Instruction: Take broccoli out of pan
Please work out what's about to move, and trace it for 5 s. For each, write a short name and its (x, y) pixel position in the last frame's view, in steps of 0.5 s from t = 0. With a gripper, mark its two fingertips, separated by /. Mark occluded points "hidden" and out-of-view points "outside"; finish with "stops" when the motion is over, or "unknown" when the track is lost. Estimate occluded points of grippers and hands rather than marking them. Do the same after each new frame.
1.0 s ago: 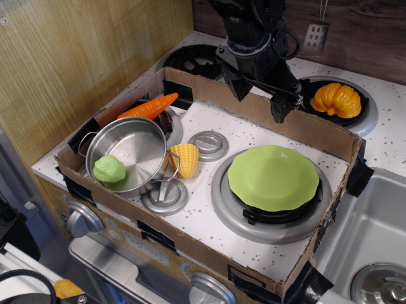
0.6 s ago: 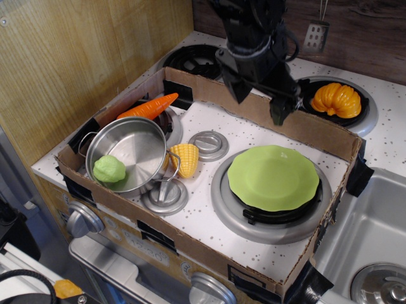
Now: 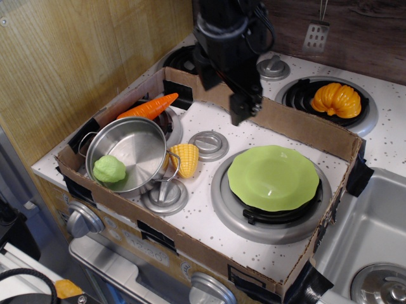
green toy broccoli: (109, 169) (109, 169) (109, 169) (109, 169) (109, 169) (109, 169) (108, 170) (112, 165) (118, 119) (175, 121) (230, 165)
black robot gripper: (208, 89)/(236, 123) (149, 113)/(171, 148) (115, 148)/(135, 182) (108, 151)/(127, 185) (105, 151)/(122, 184) (102, 156)/(117, 186) (107, 161)/(116, 181) (113, 156)/(123, 176) (121, 110)/(132, 130) (177, 113)/(193, 134) (225, 155)/(250, 177)

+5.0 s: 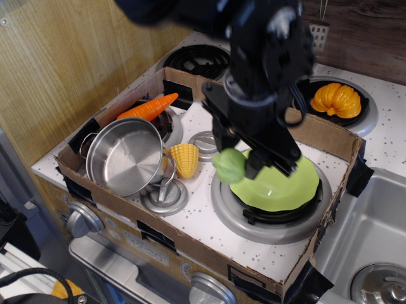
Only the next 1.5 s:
green toy broccoli: (230, 165) (243, 203) (255, 248) (255, 258)
black robot gripper: (225, 155)/(250, 177) (235, 187)/(262, 209) (234, 201)/(273, 230) (220, 177)/(263, 211)

